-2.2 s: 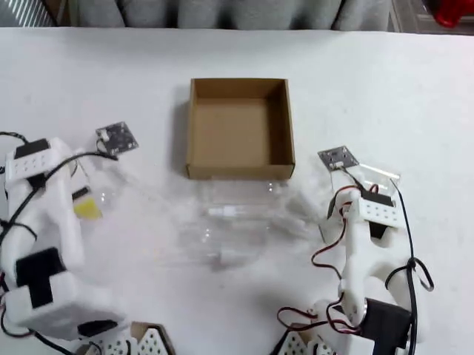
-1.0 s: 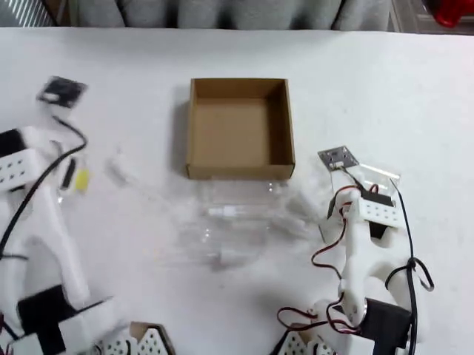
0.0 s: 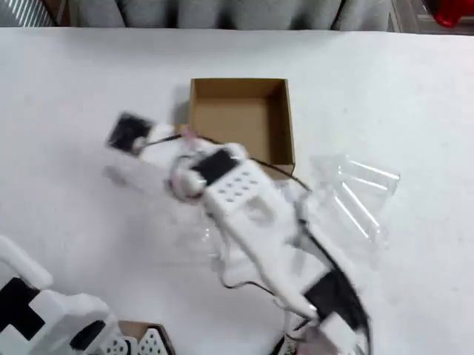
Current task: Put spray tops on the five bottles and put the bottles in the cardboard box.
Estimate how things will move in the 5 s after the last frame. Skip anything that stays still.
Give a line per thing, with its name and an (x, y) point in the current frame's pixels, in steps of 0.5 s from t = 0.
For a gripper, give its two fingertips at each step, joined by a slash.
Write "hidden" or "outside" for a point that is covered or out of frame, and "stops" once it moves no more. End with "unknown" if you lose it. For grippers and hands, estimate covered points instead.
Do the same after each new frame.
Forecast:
clear plastic bottle: hidden (1, 195) (1, 193) (1, 191) (1, 191) (9, 180) (37, 162) (83, 160) (128, 158) (159, 161) (171, 172)
white spray top: (132, 176) (132, 176) hidden hidden hidden hidden hidden hidden hidden (307, 76) (321, 78)
left gripper: outside (0, 154)/(7, 162) (0, 152)/(8, 161) (0, 151)/(12, 161) (0, 150)/(15, 160) (5, 147)/(28, 156) (31, 142)/(66, 150) (73, 142)/(111, 150) (116, 142)/(156, 150) (147, 146)/(187, 153) (159, 156)/(198, 163)
right gripper: (169, 185)/(182, 172) (120, 182)/(138, 164) (121, 180)/(137, 163) (118, 178)/(135, 162) (118, 174)/(130, 163) (126, 167)/(134, 159) (156, 147)/(168, 140) (205, 119)/(224, 112) (254, 91)/(281, 83) (290, 70)/(321, 66) (306, 59)/(336, 64)

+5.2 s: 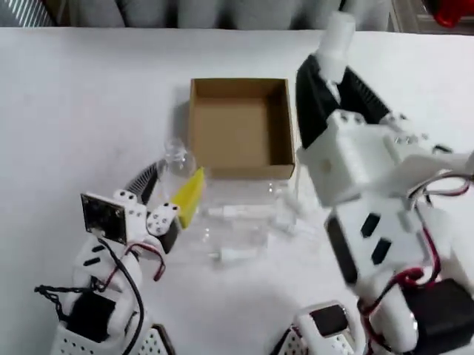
clear plastic bottle: (176, 176) (176, 178) (178, 179) (181, 181) (184, 184) (187, 187) stops
white spray top: (327, 79) (296, 67) (236, 46) (204, 50) (199, 58) (194, 65) (195, 88) (199, 122) (201, 149) (193, 149) (189, 149)
left gripper: (164, 160)/(203, 167) (165, 162)/(204, 169) (166, 162)/(205, 170) (169, 164)/(208, 172) (171, 167)/(210, 175) (174, 170)/(213, 178) stops
right gripper: (312, 54)/(341, 64) (282, 43)/(315, 51) (221, 22)/(253, 29) (188, 25)/(218, 31) (184, 33)/(213, 37) (179, 41)/(208, 42) (180, 67)/(209, 67) (183, 106)/(214, 104) (184, 136)/(216, 133) (176, 138)/(205, 130) (177, 132)/(201, 123)

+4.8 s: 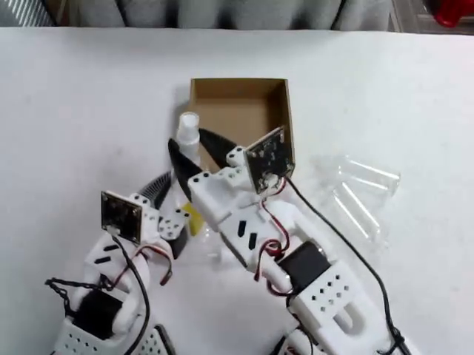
clear plastic bottle: (189, 189) (189, 188) (189, 188) (190, 187) (190, 188) (189, 189) (186, 184) (184, 180) (180, 138) (185, 101) (187, 95)
white spray top: (189, 149) (190, 149) (191, 149) (192, 149) (192, 150) (191, 152) (187, 148) (182, 143) (176, 98) (177, 60) (180, 51)
left gripper: (174, 171)/(213, 180) (174, 171)/(214, 180) (175, 171)/(214, 179) (175, 171)/(215, 179) (175, 171)/(215, 179) (174, 171)/(214, 180) (170, 166)/(212, 175) (166, 162)/(210, 170) (164, 118)/(204, 123) (166, 80)/(212, 82) (171, 79)/(212, 80)
right gripper: (171, 138)/(199, 129) (185, 122)/(206, 115) (200, 106)/(213, 102) (207, 91)/(216, 89) (189, 89)/(198, 86) (181, 119)/(191, 115) (217, 156)/(229, 151) (254, 192)/(267, 187) (282, 203)/(293, 200) (304, 185)/(315, 185) (239, 180)/(245, 176)

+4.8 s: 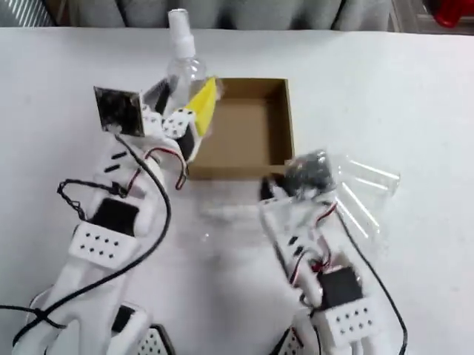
clear plastic bottle: (190, 91) (184, 101) (191, 122) (203, 136) (195, 119) (199, 87) (204, 79) (209, 85) (214, 86) (213, 88) (213, 90)
white spray top: (184, 49) (174, 55) (184, 78) (189, 104) (181, 84) (190, 50) (200, 43) (206, 53) (210, 55) (210, 58) (211, 60)
left gripper: (173, 75)/(215, 77) (168, 84)/(208, 84) (174, 102)/(219, 108) (179, 117)/(228, 123) (173, 99)/(221, 103) (181, 67)/(222, 69) (189, 61)/(224, 63) (196, 70)/(227, 70) (201, 72)/(230, 72) (199, 74)/(232, 76) (199, 76)/(235, 80)
right gripper: (265, 177)/(273, 174) (199, 183)/(204, 179) (201, 180)/(204, 176) (210, 179)/(216, 175) (239, 164)/(244, 162) (249, 161)/(254, 160) stops

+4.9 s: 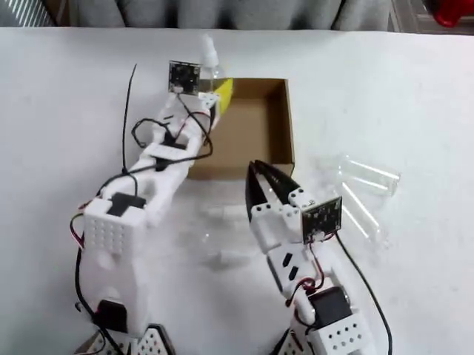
left gripper: (199, 75)/(233, 78) (199, 77)/(243, 84) (198, 77)/(241, 83) (190, 88)/(235, 94) (173, 119)/(222, 125) (145, 164)/(200, 171) (132, 192)/(173, 196) (133, 207)/(147, 209) stops
right gripper: (250, 162)/(256, 160) (250, 163)/(256, 161) (250, 163)/(256, 161) (250, 163)/(256, 161) (250, 163)/(256, 161) (250, 163)/(256, 161) (249, 167)/(255, 165) (248, 175)/(253, 172) (287, 167)/(293, 165) (328, 177)/(343, 168) (345, 178)/(364, 160)

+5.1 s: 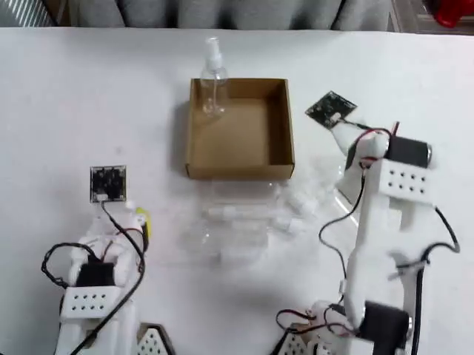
clear plastic bottle: (367, 176) (367, 176) (367, 176) (369, 173) hidden (355, 160) hidden hidden hidden hidden hidden
left gripper: (133, 207)/(147, 209) (133, 207)/(147, 209) (133, 207)/(147, 209) (133, 207)/(147, 209) (133, 207)/(147, 209) (108, 208)/(121, 210) (88, 212)/(101, 212) (71, 216)/(83, 214) (61, 218)/(73, 216) stops
right gripper: (345, 177)/(365, 157) (344, 181)/(364, 156) (344, 182)/(361, 157) (347, 174)/(359, 153) (354, 140)/(372, 127) (332, 128)/(356, 122) (266, 146)/(290, 137) (191, 170)/(214, 155) (148, 180)/(170, 163) (172, 166)/(196, 151) (207, 155)/(231, 142)

